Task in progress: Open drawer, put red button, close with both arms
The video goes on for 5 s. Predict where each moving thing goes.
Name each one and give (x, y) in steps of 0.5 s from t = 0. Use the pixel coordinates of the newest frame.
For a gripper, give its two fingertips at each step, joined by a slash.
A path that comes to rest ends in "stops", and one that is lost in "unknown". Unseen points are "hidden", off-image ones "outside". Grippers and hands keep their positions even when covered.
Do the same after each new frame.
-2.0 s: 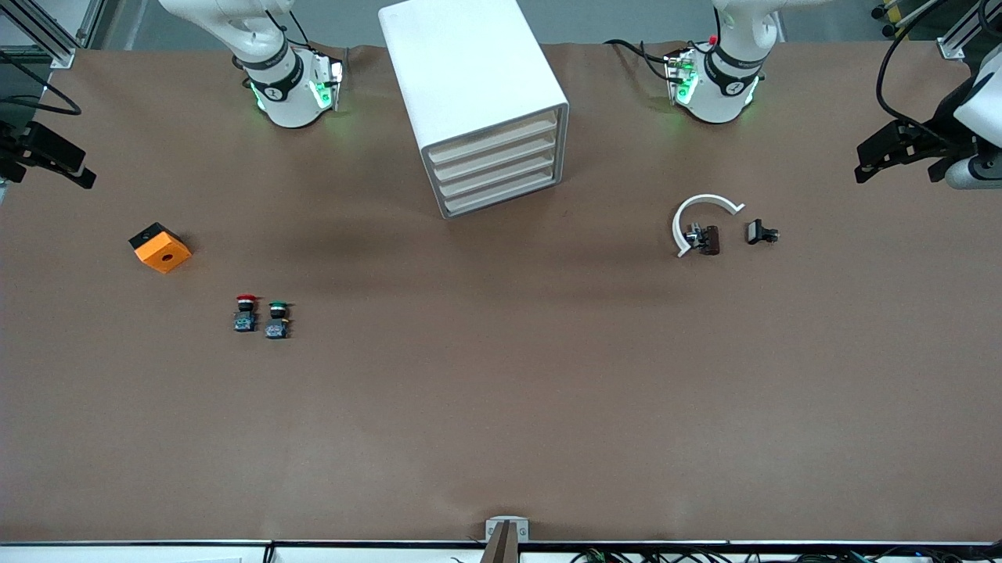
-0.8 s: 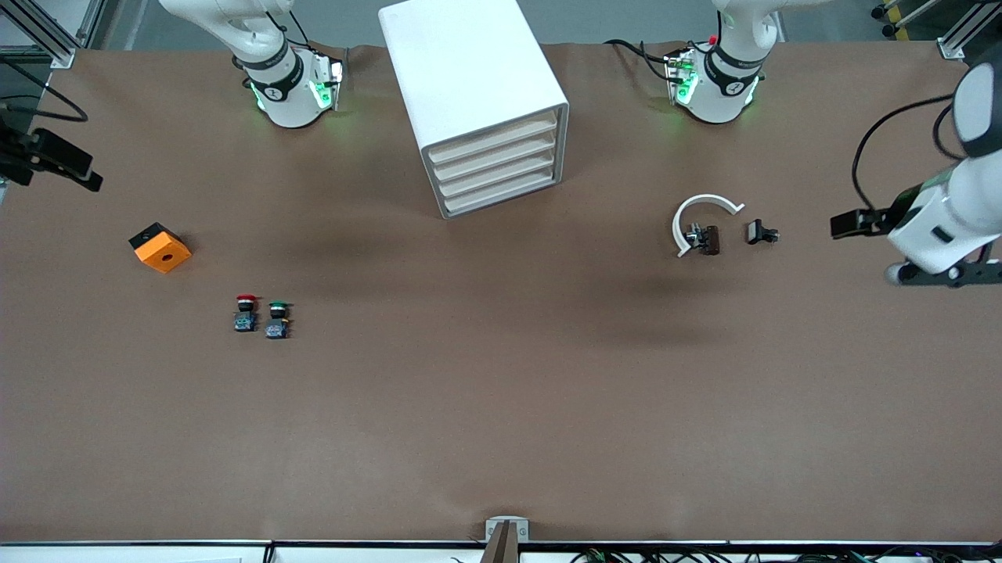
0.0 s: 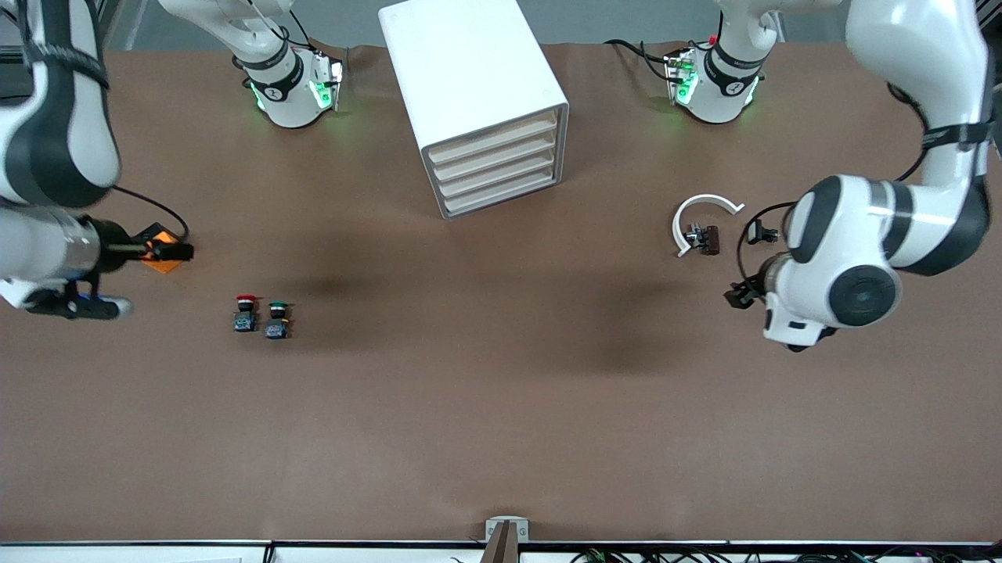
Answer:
red push button: (246, 313) (246, 313) (246, 313) (246, 313) (246, 313) (246, 313) (246, 311) (245, 292) (245, 273) (277, 245) (345, 207)
robot's left gripper: (737, 287)/(779, 258) (657, 277)/(673, 237) (590, 245)/(587, 206) (545, 223)/(536, 187) (519, 205)/(512, 176) (502, 183)/(497, 161) (497, 168)/(494, 148) (496, 168)/(494, 149) (493, 163)/(491, 145) (491, 156)/(489, 144) (494, 161)/(493, 152)
robot's right gripper: (135, 245)/(188, 250) (183, 294)/(228, 299) (198, 315)/(239, 316) (211, 314)/(251, 314) (219, 317)/(255, 317) (232, 321)/(249, 321) (231, 321)/(249, 321) (232, 310)/(250, 309) (225, 282)/(245, 283) (251, 253)/(272, 259) (315, 212)/(336, 222)

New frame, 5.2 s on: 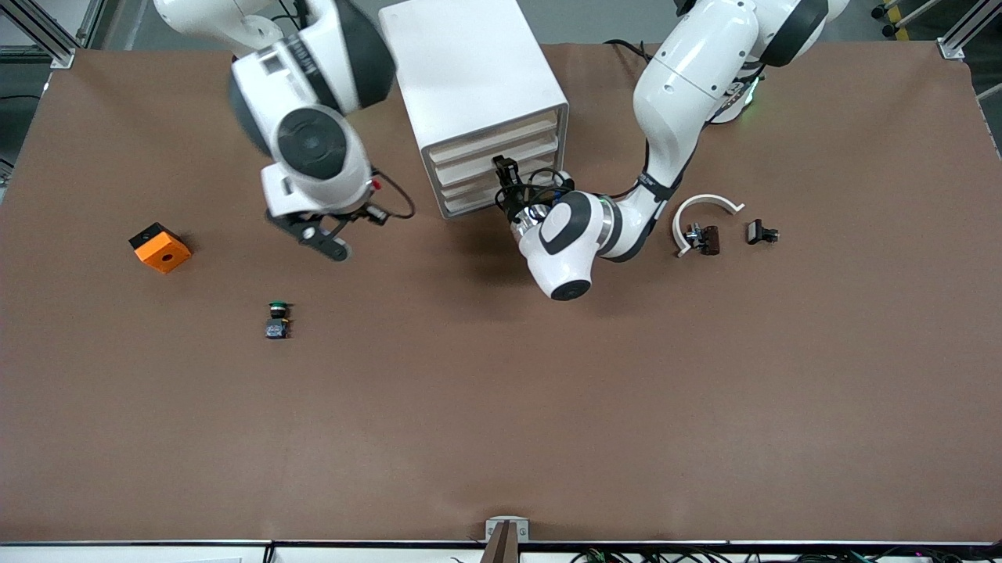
red push button: (368, 194) (447, 179) (473, 185) (476, 186) (490, 176) (499, 181) (505, 188) (507, 191) stops
white drawer: (481, 117) (486, 129) (490, 141) (498, 160) (501, 168) stops
robot's left gripper: (498, 166)/(496, 158) (502, 177)/(500, 170) (505, 185)/(504, 180) (517, 207)/(516, 202) (520, 214)/(519, 209) (529, 234)/(525, 217) (543, 268)/(535, 233) (600, 316)/(595, 270) (682, 326)/(685, 273) (732, 327)/(762, 282) (705, 328)/(744, 295)
robot's right gripper: (344, 199)/(364, 211) (425, 183)/(441, 198) (455, 186)/(468, 203) (458, 189)/(470, 206) (472, 178)/(484, 195) (489, 182)/(500, 198) (490, 188)/(500, 204) (491, 192)/(500, 208) (495, 191)/(504, 207) (496, 191)/(506, 207) (490, 180)/(512, 215)

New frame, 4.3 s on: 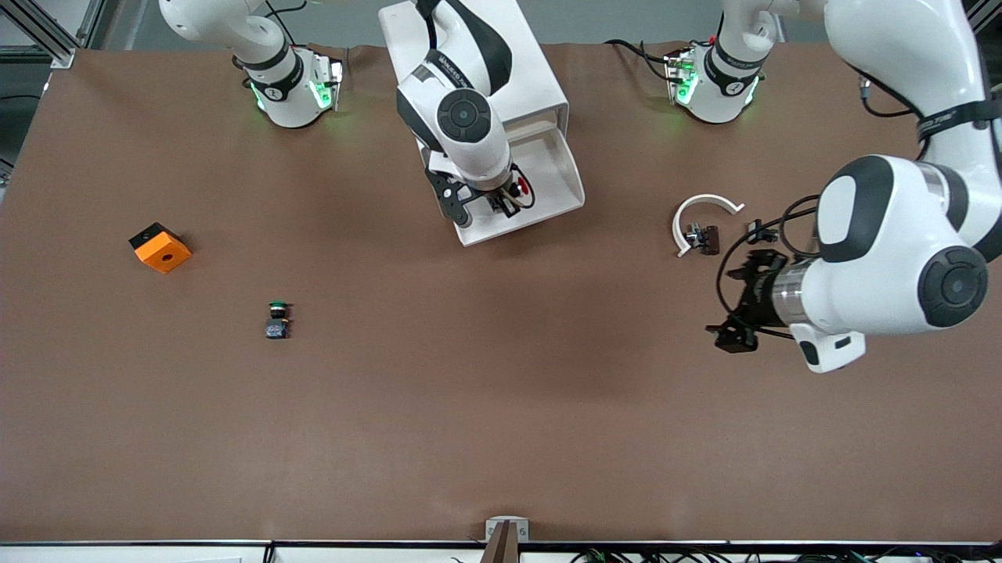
white drawer: (503, 174) (503, 174) (503, 174) (503, 174) (502, 173) (498, 161) (486, 129) (479, 113) stops
robot's left gripper: (712, 328)/(730, 278) (731, 327)/(767, 288) (657, 320)/(697, 293) (589, 292)/(629, 270) (533, 256)/(572, 238) (510, 227)/(548, 211) (493, 198)/(531, 182) (484, 181)/(521, 165) (502, 224)/(539, 203) (615, 312)/(653, 286) (715, 323)/(753, 292)
robot's right gripper: (496, 192)/(506, 207) (492, 187)/(509, 212) (480, 172)/(504, 209) (384, 142)/(419, 181) (211, 149)/(261, 168) (115, 180)/(169, 186) (85, 184)/(144, 185) (57, 169)/(119, 171) (41, 166)/(105, 169) stops

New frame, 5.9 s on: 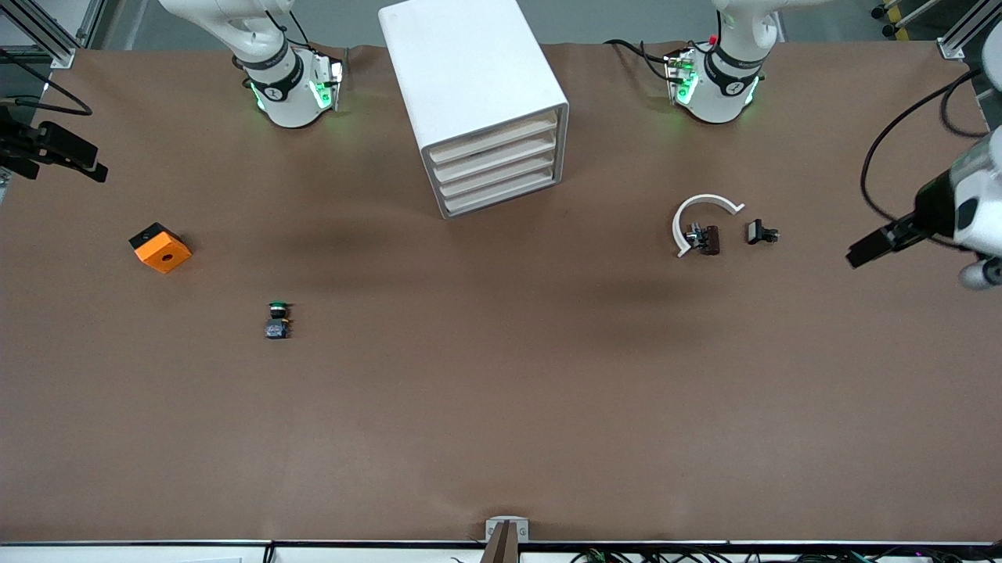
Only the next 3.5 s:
robot's left gripper: (851, 263)/(904, 240) (881, 199)/(945, 183) (894, 170)/(963, 159) (892, 169)/(962, 160) (878, 171)/(949, 164) (872, 178)/(943, 172) (854, 181)/(924, 177) (860, 186)/(929, 181)

